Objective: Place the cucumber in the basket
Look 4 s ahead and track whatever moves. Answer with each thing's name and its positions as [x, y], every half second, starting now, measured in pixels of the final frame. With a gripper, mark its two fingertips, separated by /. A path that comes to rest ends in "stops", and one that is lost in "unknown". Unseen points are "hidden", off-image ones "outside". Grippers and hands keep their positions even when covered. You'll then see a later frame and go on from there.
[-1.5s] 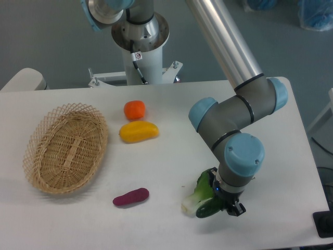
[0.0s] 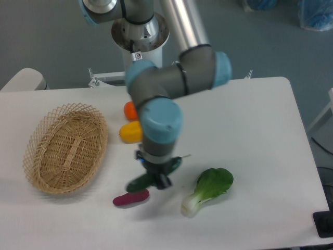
dark green cucumber: [154, 174] [119, 154] [87, 147] [76, 151] [80, 155] [84, 159] stops
gripper: [157, 182]/[153, 176] [117, 160]/[115, 153] [90, 148]/[86, 142] [71, 157]/[63, 151] [75, 161]/[56, 143] [102, 173]/[82, 154] [154, 185]/[135, 162] [196, 199]/[178, 174] [228, 213]/[210, 186]

